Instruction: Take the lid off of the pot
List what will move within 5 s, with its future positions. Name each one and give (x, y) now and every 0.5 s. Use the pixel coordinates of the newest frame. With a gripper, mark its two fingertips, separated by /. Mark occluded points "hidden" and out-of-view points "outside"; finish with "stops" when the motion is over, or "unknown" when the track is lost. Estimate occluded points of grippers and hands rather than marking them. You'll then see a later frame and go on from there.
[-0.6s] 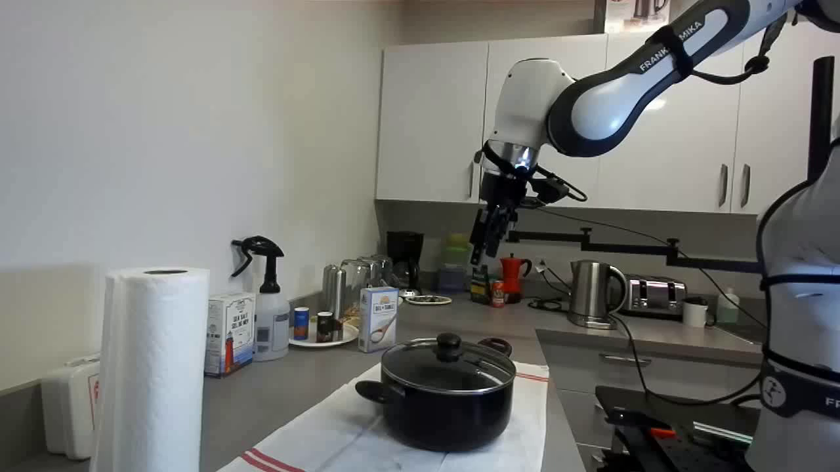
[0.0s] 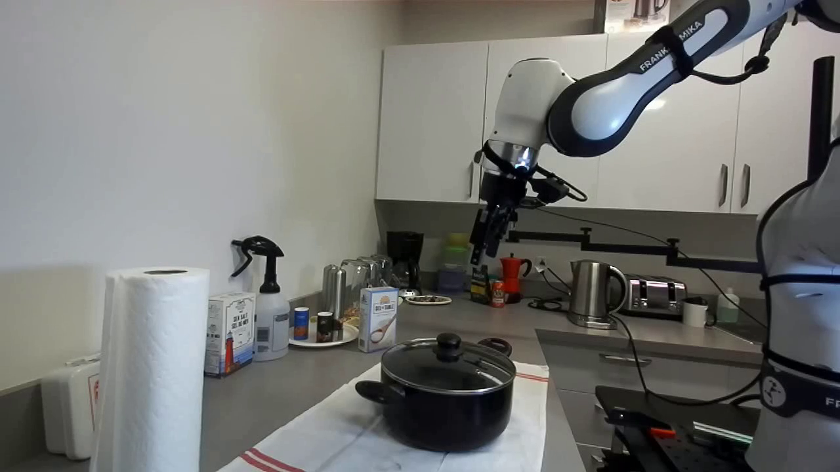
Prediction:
gripper: (488, 256)/(474, 266) (488, 257)/(474, 267) (484, 270)/(472, 280) (474, 288)/(462, 298) (464, 305)/(453, 316) (462, 319)/(452, 332) (460, 325)/(451, 338) (458, 329)/(449, 342) (457, 335)/(450, 346) (456, 338)/(451, 346) (456, 332)/(452, 339)

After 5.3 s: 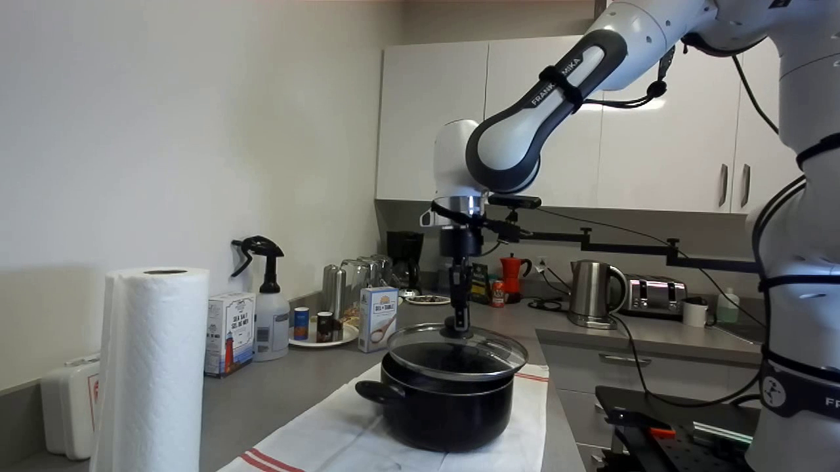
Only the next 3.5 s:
glass pot lid with black knob: (458, 351) (467, 362) (467, 395) (459, 433) (446, 465) (431, 471) (413, 471) (403, 471)
gripper: (463, 322)/(461, 329) (469, 327)/(472, 337) (463, 346)/(474, 361) (458, 383)/(474, 403) (444, 419)/(459, 443) (431, 452)/outside outside outside

